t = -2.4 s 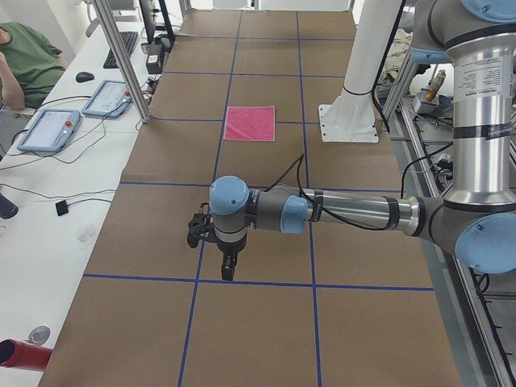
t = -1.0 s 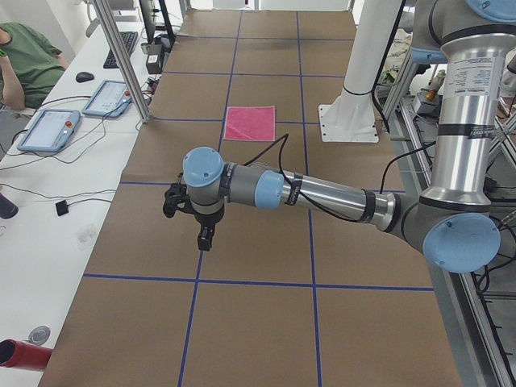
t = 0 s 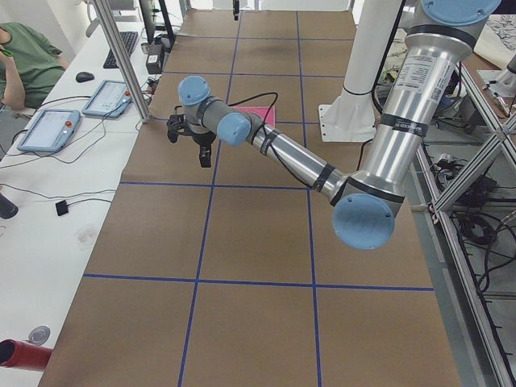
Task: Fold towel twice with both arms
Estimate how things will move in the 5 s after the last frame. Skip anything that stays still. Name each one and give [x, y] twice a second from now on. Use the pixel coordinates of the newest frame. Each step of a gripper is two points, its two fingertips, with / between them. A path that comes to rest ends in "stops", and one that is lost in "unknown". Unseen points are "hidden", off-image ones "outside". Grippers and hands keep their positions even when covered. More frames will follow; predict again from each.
robot's left gripper: [209, 165]/[211, 143] [226, 143]/[223, 125] [235, 141]/[231, 124] [236, 141]/[232, 124] [236, 141]/[233, 124] [236, 140]/[233, 123] [237, 140]/[233, 123] [237, 140]/[233, 123] [240, 138]/[236, 121] [246, 138]/[241, 121] [255, 136]/[250, 120]
robot's right gripper: [237, 22]/[236, 17] [234, 52]/[235, 46] [243, 77]/[247, 72] [255, 95]/[262, 90] [264, 107]/[270, 101] [267, 111]/[273, 105] [268, 111]/[273, 106] [271, 108]/[271, 108] [268, 105]/[268, 105] [262, 102]/[262, 102] [261, 102]/[261, 102]

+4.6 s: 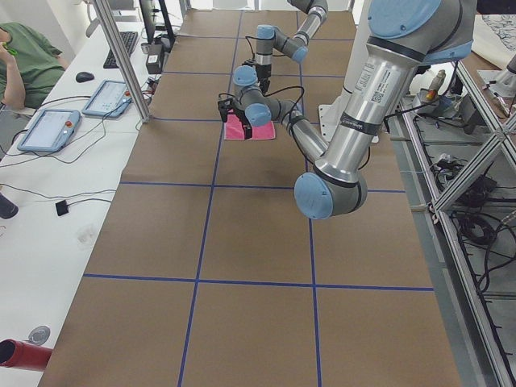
pink and grey towel: [250, 123] [250, 123] [250, 123] [249, 123] [249, 122] [249, 122] [248, 122] [246, 121] [245, 121] [242, 121] [239, 122]
robot's left gripper: [247, 138]/[242, 122] [257, 135]/[252, 119] [268, 134]/[263, 119] [269, 140]/[263, 124] [274, 139]/[268, 124] [275, 138]/[270, 124] [273, 135]/[269, 124] [271, 127]/[270, 126] [266, 123]/[266, 123] [253, 123]/[253, 123] [243, 125]/[243, 125]
robot's right gripper: [262, 102]/[262, 102] [261, 102]/[261, 102] [261, 102]/[261, 102] [261, 102]/[261, 102] [260, 102]/[261, 102] [260, 102]/[260, 102] [260, 101]/[260, 101] [259, 101]/[259, 101] [259, 100]/[260, 100] [254, 98]/[254, 98] [245, 99]/[245, 99]

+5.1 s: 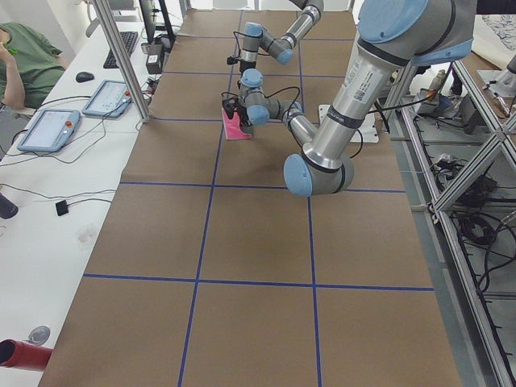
robot's left gripper: [242, 125]/[241, 125] [239, 128]/[239, 127] [238, 129]/[238, 129] [238, 129]/[238, 128] [238, 128]/[238, 128] [238, 129]/[238, 128] [240, 133]/[232, 122] [234, 132]/[224, 117] [217, 130]/[208, 114] stops
robot's right gripper: [243, 98]/[243, 98] [238, 100]/[238, 100] [235, 98]/[235, 98] [234, 98]/[234, 98] [232, 100]/[232, 100] [232, 100]/[232, 100] [228, 99]/[233, 97] [225, 96]/[234, 93] [229, 97]/[239, 93] [238, 105]/[247, 99] [240, 107]/[248, 101]

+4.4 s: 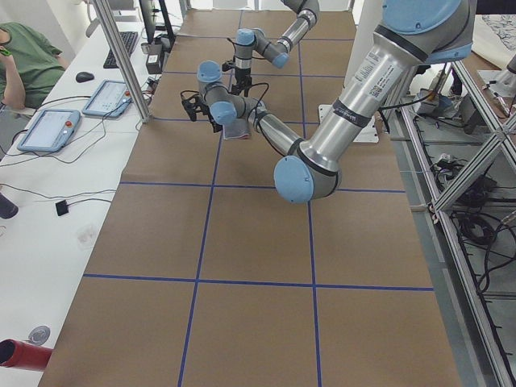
pink and grey towel: [236, 123] [236, 123] [236, 123] [236, 123] [236, 123] [237, 123] [245, 122] [252, 122] [261, 128] [267, 132] [267, 132]
robot's left gripper: [215, 131]/[206, 115] [215, 132]/[206, 116] [215, 132]/[206, 116] [215, 132]/[206, 116] [215, 132]/[206, 116] [215, 132]/[206, 115] [215, 132]/[205, 116] [214, 136]/[205, 120] [215, 141]/[206, 126] stops
robot's right gripper: [237, 103]/[246, 98] [240, 107]/[248, 101] [237, 106]/[246, 99] [236, 106]/[243, 100] [236, 107]/[242, 101] [240, 105]/[240, 104] [249, 98]/[250, 98] [271, 107]/[272, 107] [278, 123]/[278, 123] [276, 129]/[276, 129] [271, 129]/[274, 126]

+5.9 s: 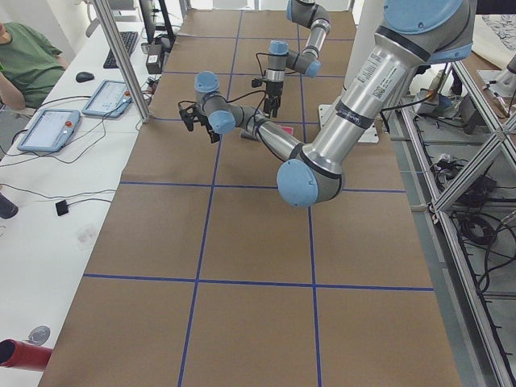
robot's right gripper: [267, 121]/[274, 118] [269, 125]/[277, 121] [271, 127]/[276, 125] [272, 127]/[275, 126] [273, 126]/[275, 126] [274, 125]/[274, 125] [281, 125]/[281, 125] [291, 123]/[291, 123] [291, 124]/[295, 123] [279, 113]/[288, 110] [257, 94]/[266, 90]

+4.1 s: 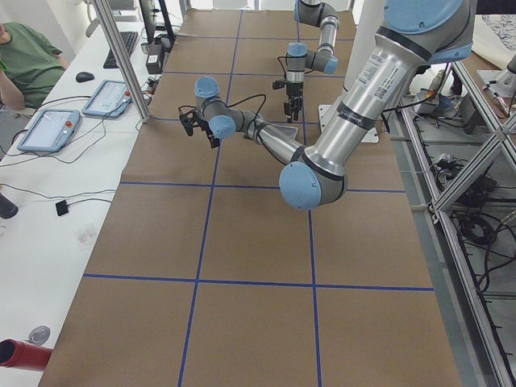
robot's left gripper: [213, 147]/[205, 131] [214, 144]/[206, 128] [228, 137]/[219, 121] [262, 136]/[253, 120] [284, 140]/[275, 125] [292, 147]/[284, 132] [295, 147]/[287, 133] [296, 147]/[290, 136] [296, 146]/[290, 136] stops
robot's right gripper: [290, 123]/[295, 121] [273, 107]/[282, 104] [251, 90]/[260, 86] [242, 81]/[249, 77] stops

